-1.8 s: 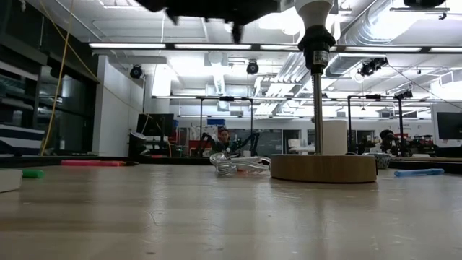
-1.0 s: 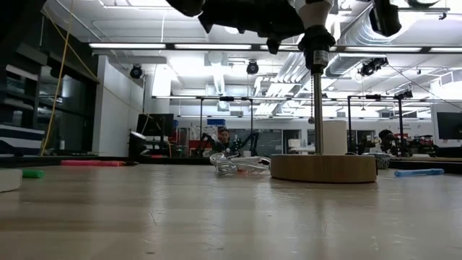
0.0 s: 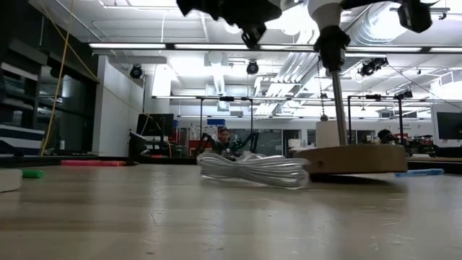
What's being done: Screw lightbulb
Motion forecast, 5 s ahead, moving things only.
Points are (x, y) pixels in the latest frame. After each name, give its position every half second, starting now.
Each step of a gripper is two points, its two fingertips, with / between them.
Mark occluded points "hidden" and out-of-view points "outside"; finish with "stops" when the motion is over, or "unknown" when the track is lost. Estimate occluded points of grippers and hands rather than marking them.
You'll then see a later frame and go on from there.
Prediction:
table lamp with round wooden base: (343, 117) (349, 121) (349, 121) (350, 120) (355, 118) (355, 117) (347, 117) (339, 116) (310, 115) (250, 113) (238, 113)
white lightbulb: (326, 7) (341, 3) (341, 3) (344, 1) (351, 0) (352, 0) hidden hidden hidden hidden hidden
bundled clear power cord: (253, 170) (260, 170) (260, 170) (260, 170) (357, 180) (407, 187) (395, 187) (383, 188) (337, 190) (241, 194) (222, 195)
robot's left gripper: (281, 14)/(281, 14) (283, 31)/(283, 31) (331, 17)/(331, 17) (343, 9)/(343, 9) outside (272, 35)/(272, 35) (217, 143)/(217, 143) (173, 119)/(173, 119) (148, 95)/(148, 95) (157, 70)/(157, 70) (206, 42)/(206, 42)
robot's right gripper: (343, 7)/(343, 7) outside outside (345, 4)/(345, 4) (360, 12)/(360, 12) (388, 27)/(388, 27) (447, 135)/(447, 135) (413, 164)/(413, 164) (349, 163)/(349, 163) (309, 125)/(309, 125) outside

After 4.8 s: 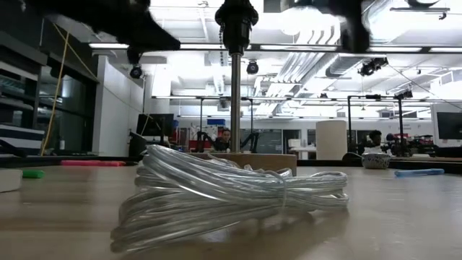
table lamp with round wooden base: (238, 113) (238, 113) (238, 113) (238, 113) (237, 108) (228, 105) (235, 113) stops
bundled clear power cord: (222, 195) (222, 195) (222, 195) (222, 195) (222, 195) (226, 195) (230, 194) (230, 194) (230, 194) (230, 194) (289, 196)
robot's left gripper: (181, 47)/(181, 47) (219, 42)/(219, 42) (234, 31)/(234, 31) (249, 15)/(249, 15) outside outside (220, 6)/(220, 6) outside (242, 0)/(242, 0) outside outside
robot's right gripper: (290, 10)/(290, 10) outside outside outside outside outside outside outside outside outside outside

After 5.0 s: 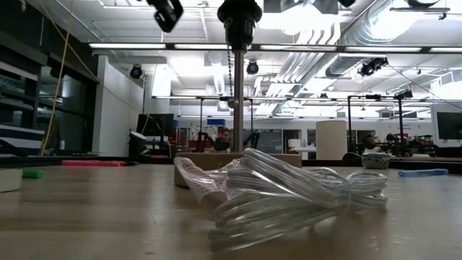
robot's left gripper: outside (214, 24)/(214, 24) (240, 3)/(240, 3) outside outside (209, 1)/(209, 1) outside outside outside (241, 11)/(241, 11) outside

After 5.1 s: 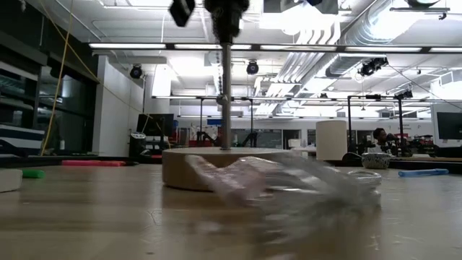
table lamp with round wooden base: (227, 109) (220, 112) (216, 114) (216, 114) (220, 114) (228, 113) (230, 114) (228, 114) (221, 114) (214, 113) (208, 113)
bundled clear power cord: (306, 195) (331, 192) (346, 190) (346, 190) (364, 188) (411, 183) (411, 182) (409, 182) (397, 179) (385, 177) (375, 175)
robot's left gripper: outside outside outside outside outside outside outside outside outside outside (154, 1)/(154, 1)

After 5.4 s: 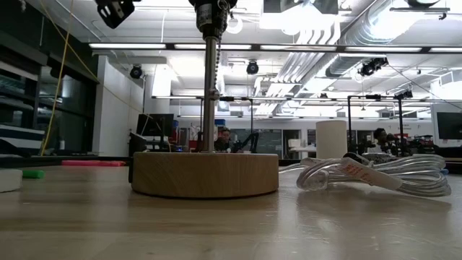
table lamp with round wooden base: (208, 113) (208, 113) (208, 113) (207, 112) (206, 111) (201, 96) (209, 89) (213, 91) (215, 100) (214, 100) (214, 107)
bundled clear power cord: (375, 175) (375, 175) (375, 175) (375, 175) (375, 175) (373, 175) (375, 173) (383, 174) (397, 176) (401, 177) (401, 177)
robot's left gripper: outside (140, 4)/(140, 4) (152, 53)/(152, 53) (160, 131)/(160, 131) (159, 139)/(159, 139) (160, 138)/(160, 138) (164, 134)/(164, 134) (168, 133)/(168, 133) (185, 96)/(185, 96) (188, 91)/(188, 91) (189, 89)/(189, 89)

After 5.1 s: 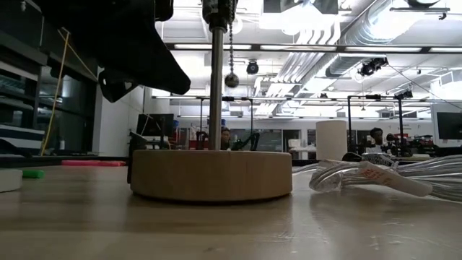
table lamp with round wooden base: (214, 108) (219, 99) (215, 110) stops
robot's left gripper: (189, 89)/(189, 89) (175, 66)/(175, 66) (154, 57)/(154, 57) outside outside outside outside outside outside (238, 3)/(238, 3) outside

